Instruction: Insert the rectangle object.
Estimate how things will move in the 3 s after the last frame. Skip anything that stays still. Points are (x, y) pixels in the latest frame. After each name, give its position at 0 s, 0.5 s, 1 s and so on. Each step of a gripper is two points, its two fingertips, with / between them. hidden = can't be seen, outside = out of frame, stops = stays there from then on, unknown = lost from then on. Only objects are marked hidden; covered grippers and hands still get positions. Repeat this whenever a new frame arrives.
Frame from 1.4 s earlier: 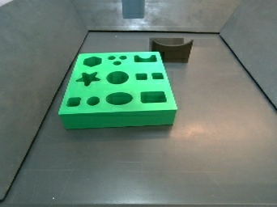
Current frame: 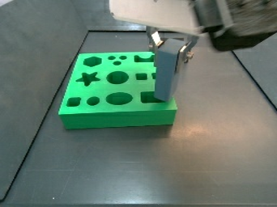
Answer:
blue rectangular block: (168, 70) (164, 72) (160, 75) (155, 77) (154, 75) (155, 76) (158, 80)
robot gripper: (157, 64)/(179, 71) (156, 66)/(170, 74) (154, 68)/(161, 78) (153, 70)/(153, 81) (151, 67)/(151, 78) (153, 68)/(153, 80) (156, 73)/(157, 84)

